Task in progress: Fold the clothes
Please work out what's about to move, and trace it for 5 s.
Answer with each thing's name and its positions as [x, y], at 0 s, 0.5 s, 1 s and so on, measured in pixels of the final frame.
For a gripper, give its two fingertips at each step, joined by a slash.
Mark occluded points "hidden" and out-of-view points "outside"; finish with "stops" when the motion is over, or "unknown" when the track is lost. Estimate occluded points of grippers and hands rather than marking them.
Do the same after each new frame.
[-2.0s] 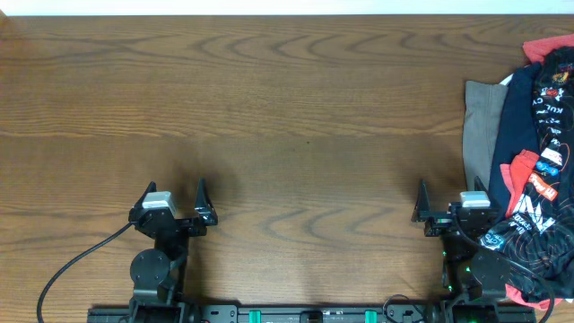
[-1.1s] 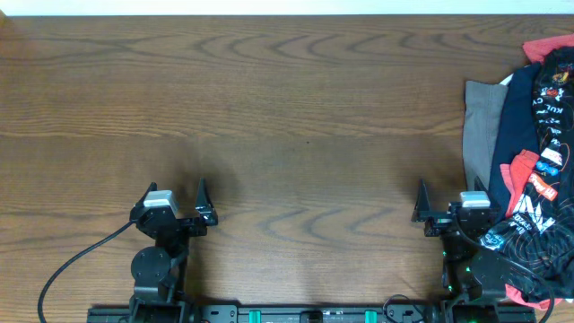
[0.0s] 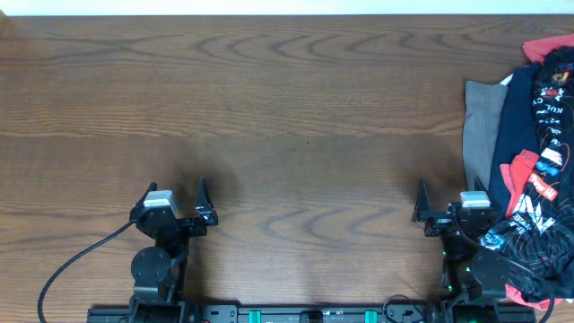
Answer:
black patterned cycling jersey: [541, 184] [541, 184] [541, 184] [541, 184] [541, 184] [541, 183] [544, 158] [489, 165] [427, 169] stops
robot's left gripper: [160, 181]/[206, 179] [161, 182]/[206, 179] [156, 182]/[203, 177] [169, 176]/[214, 173] [169, 176]/[215, 173] [169, 176]/[215, 173] [170, 175]/[215, 171] [170, 174]/[215, 171] [170, 174]/[215, 170] [202, 166]/[241, 166] [269, 177]/[303, 183]
robot's right gripper: [422, 180]/[473, 178] [422, 183]/[472, 182] [433, 185]/[484, 189] [457, 186]/[506, 205] [516, 210]/[540, 233] [520, 225]/[520, 225] [507, 162]/[507, 162] [383, 159]/[383, 159] [308, 162]/[332, 148] [390, 147]/[436, 154] [426, 168]/[471, 184]

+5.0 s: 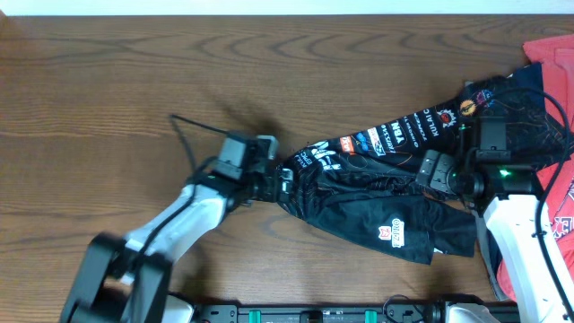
black patterned cycling jersey: [427, 169] [412, 166] [344, 156] [330, 157] [330, 157] [330, 156] [328, 127] [329, 115] [324, 127] [309, 132] [306, 133]
robot's left gripper: [269, 177]/[303, 183] [298, 180]/[298, 180] [202, 143]/[237, 136] [236, 201]/[271, 188] [262, 209]/[280, 202] [273, 202]/[274, 202] [208, 49]/[208, 49] [235, 76]/[235, 76] [233, 113]/[234, 113] [166, 104]/[188, 96] [202, 144]/[236, 132]

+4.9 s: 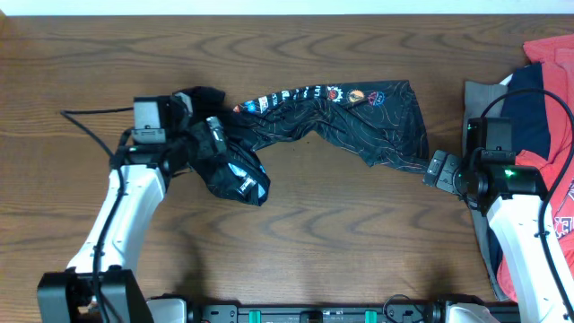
black patterned cycling jersey: [306, 133] [306, 133] [308, 133] [309, 135] [309, 135] [309, 143] [312, 173] [309, 180] [307, 181] [310, 181] [296, 153]
robot's left gripper: [198, 142]/[232, 129] [214, 151]/[236, 139] [223, 125]/[224, 125] [219, 158]/[228, 153] [217, 150]/[228, 145] [237, 170]/[238, 170] [280, 258]/[281, 258] [234, 184]/[270, 191] [199, 181]/[238, 170] [224, 179]/[228, 178] [196, 85]/[197, 84]
robot's right gripper: [434, 169]/[480, 186] [434, 171]/[480, 188] [434, 171]/[480, 188] [434, 171]/[480, 188] [434, 171]/[480, 188] [434, 171]/[480, 188] [434, 170]/[480, 187] [434, 169]/[480, 187] [420, 171]/[464, 185] [415, 174]/[458, 187] [416, 172]/[458, 185]

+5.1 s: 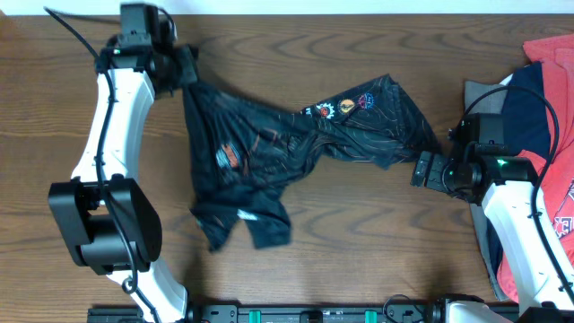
black patterned cycling jersey: [292, 145] [284, 144] [281, 144] [281, 144] [281, 144] [281, 144] [281, 144] [280, 146] [280, 149] [281, 150] [286, 150]
robot's left gripper: [186, 65]/[190, 64] [187, 126]/[227, 115] [225, 189]/[264, 180] [228, 196]/[257, 185] [236, 190]/[249, 185] [235, 189]/[250, 184] [243, 190]/[244, 189] [238, 217]/[239, 217] [240, 218]/[241, 218] [242, 212]/[243, 212] [244, 207]/[245, 207]
robot's right gripper: [416, 172]/[458, 184] [415, 172]/[458, 184] [415, 172]/[458, 185] [415, 172]/[458, 185] [415, 172]/[458, 184] [415, 172]/[458, 184] [416, 173]/[454, 184] [386, 166]/[419, 172] [361, 169]/[386, 170] [370, 165]/[370, 165] [387, 83]/[418, 86]

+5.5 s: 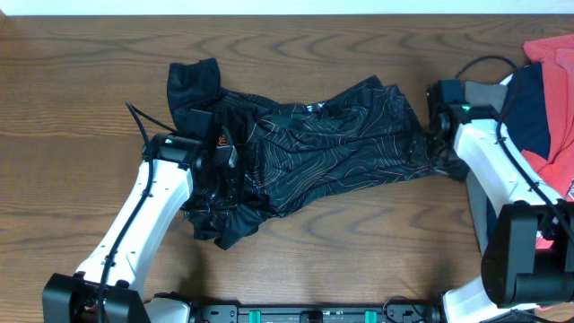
black patterned cycling jersey: [291, 150] [291, 150] [291, 151] [294, 153] [292, 136] [309, 116] [314, 116] [312, 86] [316, 48] [330, 63] [333, 121]
robot's left gripper: [239, 203]/[240, 203] [238, 203]/[239, 203] [238, 203]/[239, 203] [238, 204]/[239, 204] [211, 135]/[212, 135] [154, 64]/[155, 64] [142, 66]/[143, 66] outside outside [209, 94]/[210, 94] [227, 201]/[228, 200]
robot's right gripper: [415, 161]/[446, 174] [400, 158]/[425, 175] [414, 167]/[418, 170] [422, 178]/[422, 178] [470, 130]/[470, 130] [515, 85]/[515, 85] [533, 74]/[533, 74] [483, 1]/[483, 1] outside [502, 104]/[502, 104] [478, 191]/[478, 191]

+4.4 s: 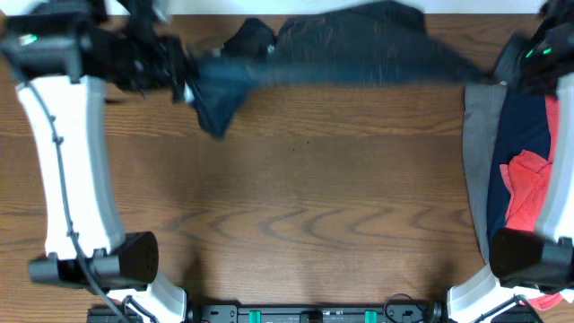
black patterned cycling jersey: [330, 56] [332, 113] [334, 147] [334, 149] [334, 149] [333, 149] [329, 149] [318, 150] [319, 149] [320, 145] [320, 142]
robot's left gripper: [201, 75]/[202, 75] [226, 190]/[227, 190] [223, 212]/[233, 209] [210, 146]/[232, 143] [199, 89]/[225, 88] [209, 89]/[227, 89] [192, 102]/[193, 102] [153, 117]/[178, 111] [187, 176]/[221, 159] [200, 193]/[228, 178] [186, 128]/[187, 127]
robot's right gripper: [509, 85]/[509, 85] [479, 186]/[479, 186] [477, 197]/[477, 197] [477, 194]/[477, 194] [476, 194]/[476, 194] [476, 193]/[476, 193] [475, 192]/[475, 192] [475, 192]/[475, 192] [475, 189]/[475, 189] [475, 188]/[475, 188] [461, 170]/[461, 170]

